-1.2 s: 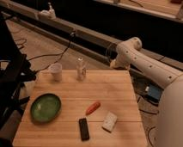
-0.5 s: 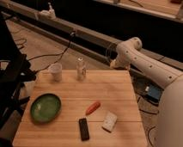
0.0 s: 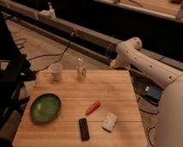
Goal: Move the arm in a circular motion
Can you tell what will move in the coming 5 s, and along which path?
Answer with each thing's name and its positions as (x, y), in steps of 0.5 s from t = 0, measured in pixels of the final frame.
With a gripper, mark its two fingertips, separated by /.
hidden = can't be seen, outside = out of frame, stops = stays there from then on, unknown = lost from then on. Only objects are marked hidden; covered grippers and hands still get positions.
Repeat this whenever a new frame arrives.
robot's right gripper: (112, 66)/(129, 68) (113, 67)/(128, 68) (118, 67)/(122, 67) (109, 64)/(110, 64) (90, 69)/(91, 69) (95, 82)/(96, 81) (116, 76)/(117, 76) (110, 63)/(111, 63) (94, 60)/(95, 59) (90, 72)/(91, 72) (106, 82)/(107, 82)

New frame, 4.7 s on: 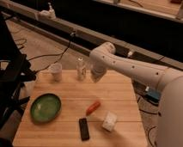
robot's right gripper: (96, 80)/(97, 79) (111, 79)/(112, 79) (103, 66)/(104, 65) (90, 68)/(91, 67) (93, 78)/(94, 78) (109, 77)/(110, 76) (102, 68)/(103, 68) (90, 74)/(91, 74) (100, 83)/(101, 82) (108, 74)/(109, 74) (94, 69)/(95, 68)

